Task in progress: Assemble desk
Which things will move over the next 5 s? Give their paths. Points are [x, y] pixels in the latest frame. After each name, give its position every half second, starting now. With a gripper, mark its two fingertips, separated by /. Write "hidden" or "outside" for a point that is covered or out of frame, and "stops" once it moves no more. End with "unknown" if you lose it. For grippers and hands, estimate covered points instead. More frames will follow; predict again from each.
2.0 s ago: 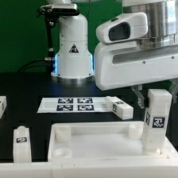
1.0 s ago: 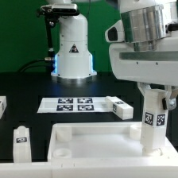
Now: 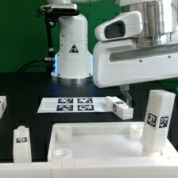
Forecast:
white tagged desk leg: [157, 123] [156, 123] [153, 124] [152, 124] [153, 124] stops
gripper: [136, 107]/[171, 101] [144, 108]/[166, 103] [146, 107]/[164, 106] [147, 106]/[162, 108] [138, 105]/[172, 103] [140, 110]/[168, 101] [146, 107]/[163, 103] [148, 105]/[165, 106] [146, 105]/[161, 108] [149, 104]/[163, 109] [138, 105]/[176, 107]

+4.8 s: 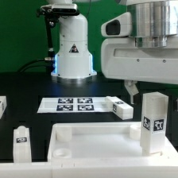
gripper: [140, 104]/[174, 109] [137, 108]/[175, 105] [146, 108]/[168, 105] [147, 106]/[165, 107] [146, 105]/[160, 107] [154, 104]/[159, 108] [141, 104]/[173, 108] [134, 109]/[173, 108] [145, 109]/[167, 110] [148, 107]/[157, 111] [155, 106]/[157, 111]

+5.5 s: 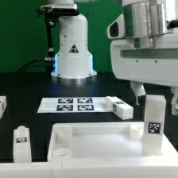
white tagged desk leg: [154, 126] [154, 126] [154, 126] [153, 126] [153, 126] [148, 125] [144, 125] stops
white desk top: [108, 144] [108, 144] [108, 144] [108, 144] [106, 143] [98, 138] [98, 142] stops
gripper: [147, 105]/[169, 111] [140, 109]/[176, 112] [141, 112]/[172, 114] [148, 110]/[160, 115] [153, 110]/[158, 116] [154, 110]/[152, 115] [156, 103]/[157, 113] [158, 84]/[165, 90] [159, 76]/[175, 80] [157, 73]/outside [141, 88]/[170, 90]

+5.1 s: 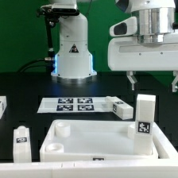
white tagged desk leg: [119, 107] [119, 107] [119, 107] [119, 107] [119, 107] [119, 107] [119, 107] [116, 101] [108, 90] [98, 87] [82, 83]
gripper: [141, 90]/[170, 91] [132, 99]/[160, 98] [126, 104]/[151, 102] [120, 97]/[145, 95] [115, 102]/[139, 102] [113, 104]/[137, 107] [112, 106]/[135, 110] [117, 107]/[127, 109] [97, 87]/[110, 88] [94, 84]/[107, 83] [75, 75]/[91, 73]

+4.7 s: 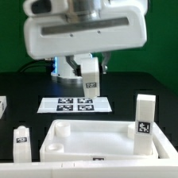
white tagged desk leg: [144, 125] [144, 125] [144, 125] [144, 125] [144, 125] [143, 123] [142, 121] [142, 121] [142, 121] [144, 121] [145, 120]
white tagged desk leg: [91, 78] [77, 86] [62, 91] [55, 100] [50, 111] [52, 116] [54, 120] [55, 121] [55, 122] [54, 121] [55, 121]
gripper: [80, 75]/[96, 72] [69, 76]/[85, 75] [52, 77]/[69, 78] [41, 85]/[58, 86] [43, 99]/[60, 100] [48, 106]/[64, 106] [46, 108]/[63, 110] [41, 102]/[77, 100] [34, 111]/[69, 109] [40, 111]/[66, 111] [50, 111]/[61, 113]

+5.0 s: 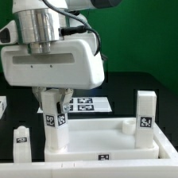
white tagged desk leg: [145, 120] [147, 119] [148, 118] [148, 118] [148, 118] [148, 118] [148, 118] stops
white tagged desk leg: [55, 121] [60, 122] [62, 123] [63, 123] [64, 123] [63, 124] [62, 124] [62, 125] [62, 125] [61, 127] [63, 124]
gripper: [50, 111]/[61, 113] [62, 111]/[61, 115] [54, 108]/[69, 114] [51, 109]/[81, 111] [53, 110]/[80, 111] [66, 109]/[73, 112] [71, 110]/[71, 114] [53, 109]/[77, 113] [43, 111]/[81, 108] [53, 110]/[69, 110] [64, 106]/[70, 111]

